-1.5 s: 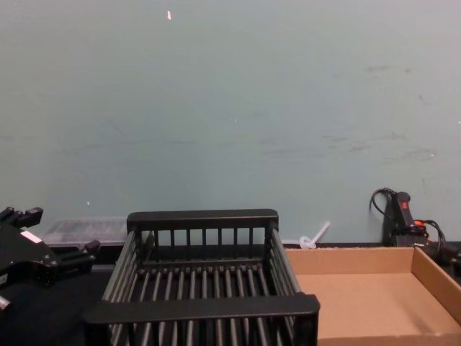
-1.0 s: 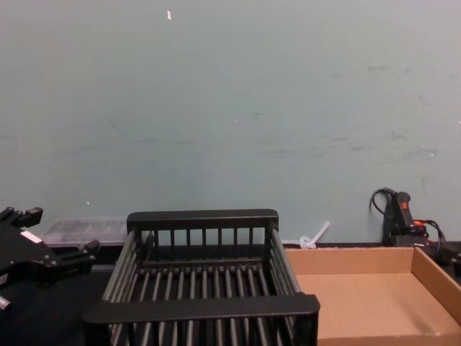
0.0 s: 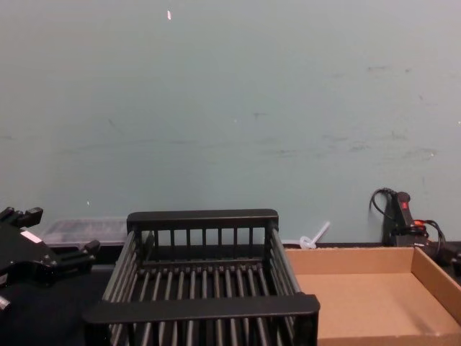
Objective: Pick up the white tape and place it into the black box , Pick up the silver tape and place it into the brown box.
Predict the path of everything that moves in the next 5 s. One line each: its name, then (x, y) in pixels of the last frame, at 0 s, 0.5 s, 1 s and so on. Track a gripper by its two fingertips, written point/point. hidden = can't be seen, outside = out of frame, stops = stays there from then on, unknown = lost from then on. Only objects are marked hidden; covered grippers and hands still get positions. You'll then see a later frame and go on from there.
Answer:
robot's right gripper: (447, 244)/outside (447, 244)/outside (447, 244)/outside (449, 252)/outside (440, 298)/outside outside outside outside outside outside outside

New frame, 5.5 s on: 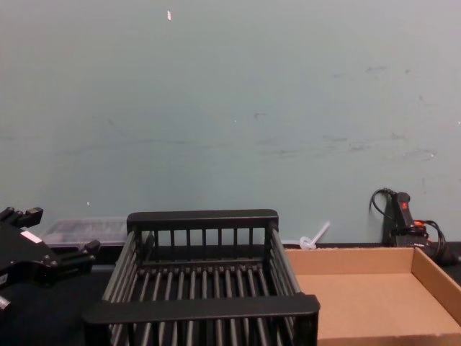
silver tape roll: hidden hidden (405, 345) (401, 319) (388, 256) (372, 243) (362, 259) (363, 282) (364, 291) stops
robot's right gripper: outside outside outside (411, 292)/(418, 287) (396, 224)/(402, 221) (379, 217)/(386, 214) (370, 232)/(377, 230) (364, 233)/(380, 227) (354, 236)/(389, 223) (351, 238)/(393, 222) (351, 236)/(394, 222)

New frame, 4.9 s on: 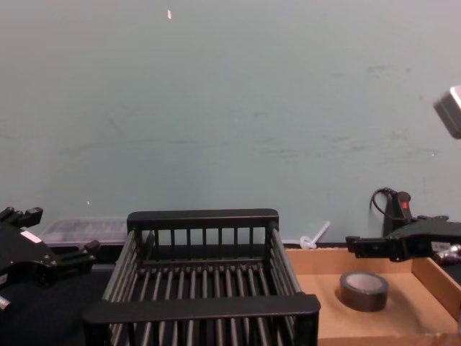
robot's right gripper: (351, 237)/(394, 223) (369, 249)/(413, 232) (387, 302)/(430, 276) outside/(386, 310) outside/(320, 339) outside outside outside outside stops

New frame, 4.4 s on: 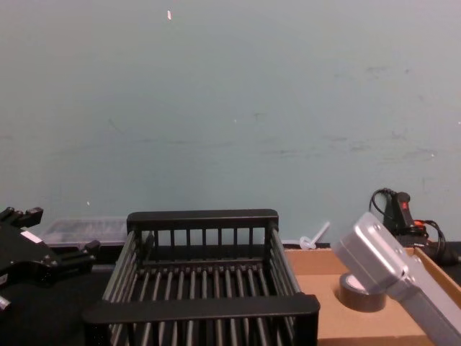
white tape roll: hidden hidden hidden hidden hidden hidden hidden hidden (254, 330) (251, 263) (242, 225)
robot's right gripper: outside outside outside outside outside outside outside outside (258, 308)/(263, 302) (267, 216)/(272, 212) (258, 192)/(263, 189)

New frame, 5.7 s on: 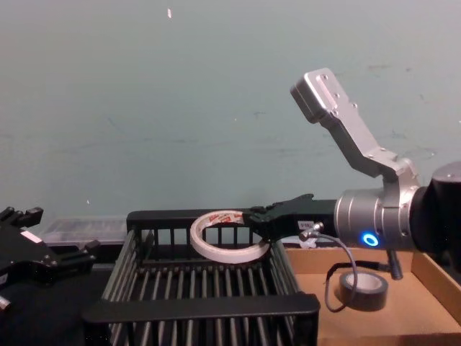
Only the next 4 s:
white tape roll: (230, 237) (232, 287) (232, 297) stops
robot's right gripper: (248, 213)/(253, 210) (241, 214)/(257, 206) (231, 218)/(266, 202) (228, 220)/(269, 201) (261, 186)/(305, 170) (343, 188)/(391, 174) (380, 234)/(429, 210) (386, 262)/(435, 234) (386, 260)/(435, 233)

